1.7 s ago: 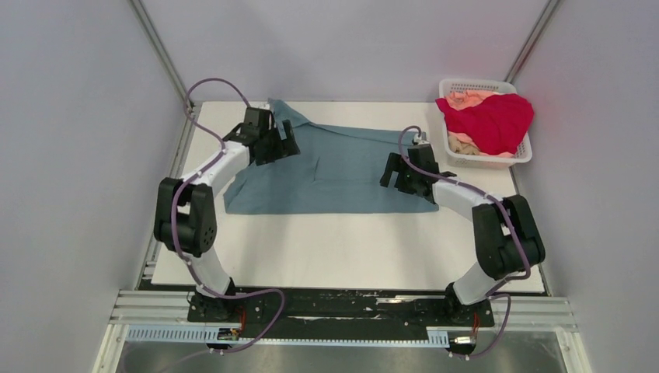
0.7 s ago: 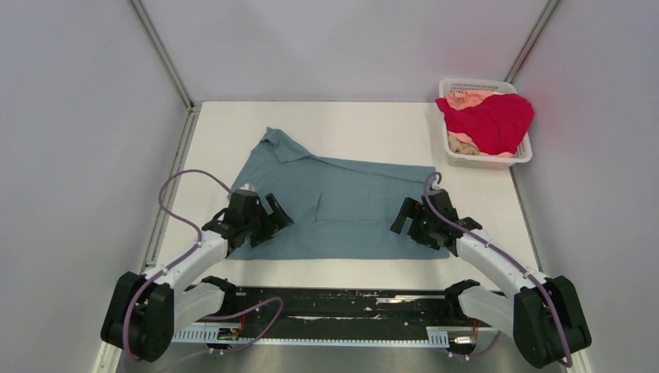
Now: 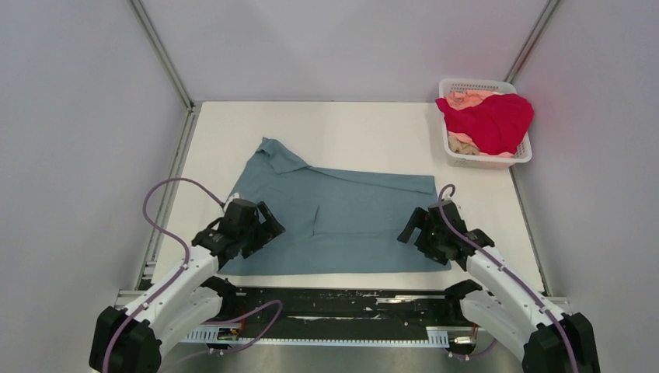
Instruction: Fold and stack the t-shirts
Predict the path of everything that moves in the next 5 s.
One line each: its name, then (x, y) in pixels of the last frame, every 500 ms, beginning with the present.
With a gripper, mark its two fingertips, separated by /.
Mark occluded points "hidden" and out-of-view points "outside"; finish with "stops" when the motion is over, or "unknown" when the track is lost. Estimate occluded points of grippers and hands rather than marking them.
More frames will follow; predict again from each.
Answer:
robot's left gripper: (261, 244)/(283, 228) (252, 168)/(272, 151) (260, 156)/(277, 141) (270, 144)/(274, 141) (271, 149)/(271, 149) (271, 151)/(271, 151) (271, 152)/(271, 152) (271, 153)/(271, 153) (270, 154)/(270, 154) (264, 152)/(264, 152) (252, 169)/(252, 169)
robot's right gripper: (399, 238)/(425, 253) (410, 199)/(437, 213) (406, 200)/(434, 212) (408, 197)/(436, 209) (413, 179)/(440, 193) (409, 179)/(432, 193) (408, 171)/(430, 185) (408, 168)/(429, 180) (416, 173)/(419, 175) (421, 173)/(422, 174) (426, 170)/(427, 170)

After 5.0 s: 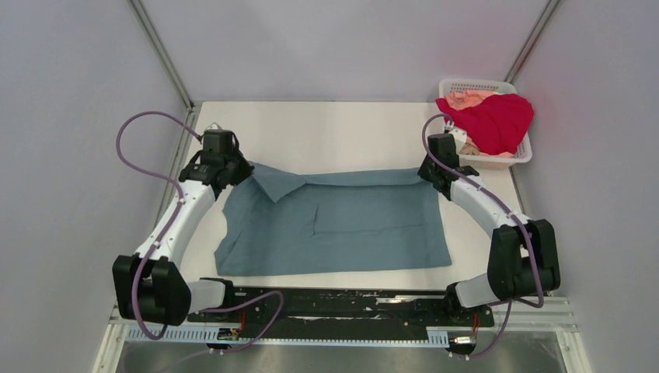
robot's left gripper: (251, 170)/(251, 170) (247, 201)/(247, 201) (245, 229)/(245, 229) (250, 258)/(253, 255) (248, 247)/(273, 231) (270, 223)/(293, 210) (268, 218)/(290, 205) (268, 218)/(290, 205) (267, 218)/(289, 205) (260, 218)/(283, 207) (258, 218)/(282, 206)
robot's right gripper: (426, 170)/(427, 170) (425, 170)/(426, 171) (425, 175)/(426, 176) (427, 189)/(428, 189) (428, 182)/(459, 192) (394, 192)/(421, 197) (414, 201)/(442, 209) (419, 205)/(424, 206) (426, 196)/(427, 197) (435, 214)/(436, 215) (443, 216)/(465, 225)

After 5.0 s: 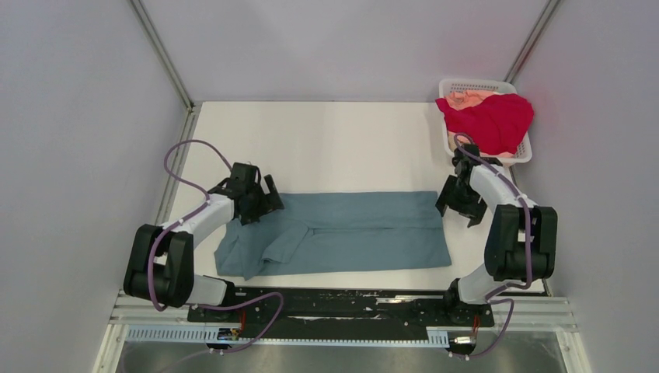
blue-grey t-shirt: (334, 233) (333, 220) (327, 196) (309, 192) (310, 191) (310, 191) (310, 191) (310, 191) (311, 169) (310, 160) (310, 158)
robot's left gripper: (258, 218)/(282, 206) (268, 188)/(289, 174) (296, 131)/(312, 119) (321, 122)/(334, 109) (313, 97)/(332, 87) (274, 220)/(299, 212) (269, 271)/(287, 262) (280, 271)/(280, 271) (289, 220)/(289, 220) (284, 171)/(284, 171) (283, 161)/(290, 157)
robot's right gripper: (444, 215)/(468, 225) (387, 195)/(412, 199) (347, 228)/(369, 224) (301, 260)/(320, 247) (338, 233)/(363, 225) (336, 277)/(357, 261) (332, 277)/(350, 264) (342, 272)/(346, 270) (335, 225)/(337, 225) (336, 179)/(338, 178) (336, 166)/(346, 164)

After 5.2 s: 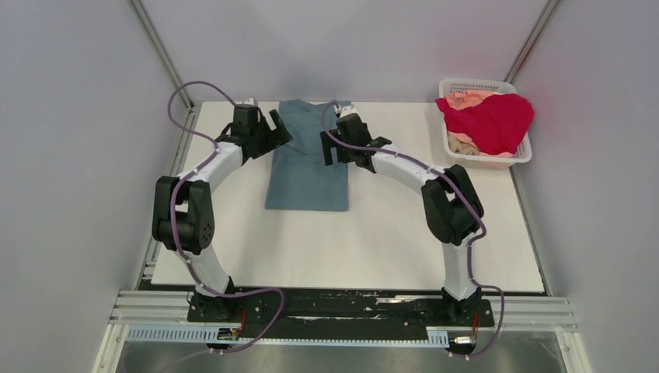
blue-grey t-shirt: (310, 157) (310, 157) (310, 157) (311, 159) (314, 176) (320, 206) (322, 208) (322, 201) (323, 196) (323, 192) (323, 191)
robot's left gripper: (270, 149)/(292, 138) (260, 202)/(282, 188) (265, 204)/(279, 195) (272, 201)/(273, 200) (277, 221)/(277, 221) (274, 237)/(274, 237) (272, 219)/(272, 219) (279, 179)/(279, 179) (284, 164)/(284, 164) (285, 163)/(292, 157) (285, 163)/(305, 150)
robot's right gripper: (328, 157)/(355, 151) (335, 201)/(361, 198) (336, 206)/(354, 205) (339, 208)/(348, 208) (348, 230)/(349, 230) (353, 261)/(354, 261) (361, 228)/(361, 228) (372, 190)/(372, 190) (370, 177)/(370, 177) (365, 164)/(375, 168) (340, 174)/(361, 175)

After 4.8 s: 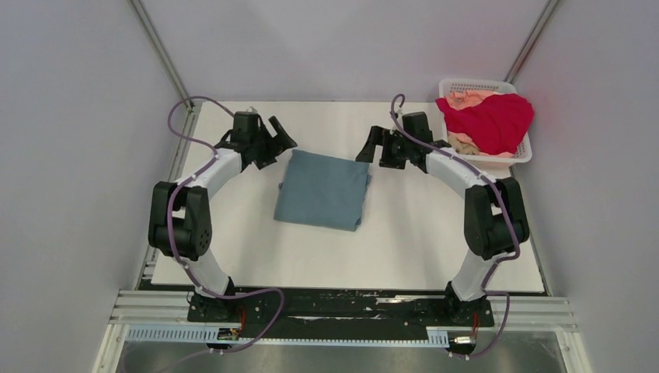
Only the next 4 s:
blue-grey t-shirt: (323, 191) (323, 191) (321, 191) (320, 190) (320, 188) (261, 153) (241, 138) stops
robot's left gripper: (277, 159)/(297, 145) (298, 189)/(316, 177) (290, 190)/(309, 178) (274, 184)/(295, 175) (291, 176)/(291, 176) (231, 145)/(231, 145) (211, 132)/(211, 132) (199, 123)/(219, 109) (267, 173)/(291, 167)
robot's right gripper: (356, 159)/(378, 164) (333, 209)/(352, 209) (342, 206)/(362, 208) (354, 193)/(378, 193) (366, 188)/(391, 189) (376, 188)/(403, 188) (383, 185)/(412, 187) (391, 182)/(421, 186) (405, 193)/(433, 201)

